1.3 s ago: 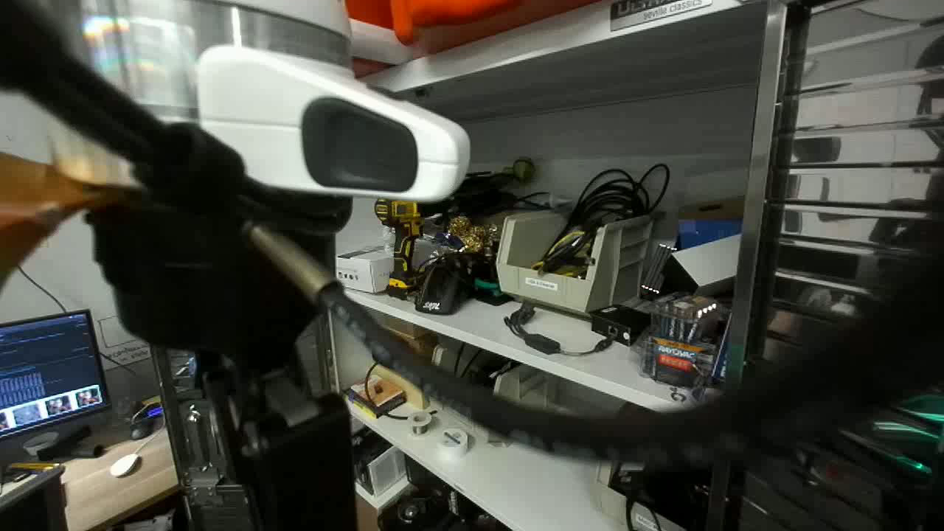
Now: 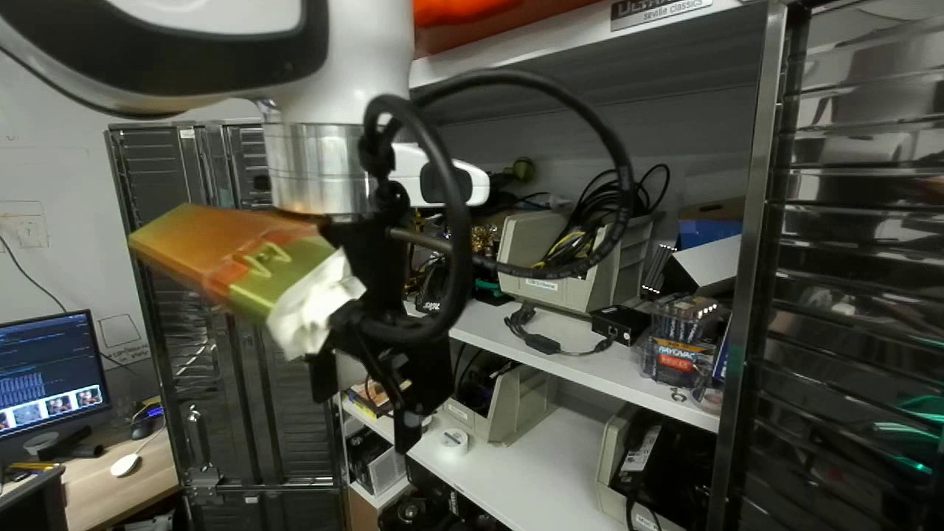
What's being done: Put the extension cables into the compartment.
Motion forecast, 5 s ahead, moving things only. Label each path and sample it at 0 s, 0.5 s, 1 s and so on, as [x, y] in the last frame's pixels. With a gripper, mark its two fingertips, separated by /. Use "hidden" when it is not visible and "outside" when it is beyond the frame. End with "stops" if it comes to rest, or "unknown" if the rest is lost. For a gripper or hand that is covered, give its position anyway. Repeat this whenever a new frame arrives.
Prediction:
short black extension cable: [547, 341] [547, 341] [547, 341] [547, 341] [547, 341] [547, 341] [547, 341] [547, 341] [546, 340] [536, 336] [520, 321]
gripper: [409, 444]/[331, 401] [470, 378]/[388, 369] [510, 351]/[433, 358] [512, 348]/[436, 355] [516, 352]/[445, 365] [532, 338]/[483, 358] [563, 319]/[524, 340] [558, 331]/[524, 347] [551, 339]/[531, 349] [543, 340]/[532, 346] [500, 315]/[489, 322]

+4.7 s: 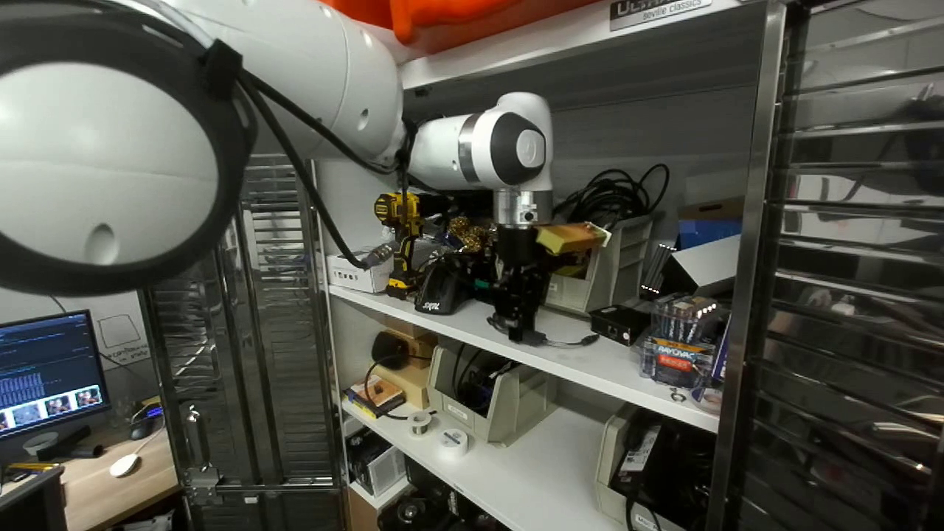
short black extension cable: [533, 335] [514, 314] [501, 296] [519, 284] [540, 241] [550, 185] [554, 178] [550, 195] [540, 208] hidden hidden
gripper: [529, 335]/[518, 341] [497, 313]/[486, 320] [499, 289]/[485, 301] [518, 276]/[505, 290] [544, 232]/[530, 246] [554, 181]/[542, 194] [552, 185]/[542, 196] [565, 208]/[553, 223] [569, 173]/[544, 204] [543, 189]/[509, 215] [518, 223]/[472, 238]

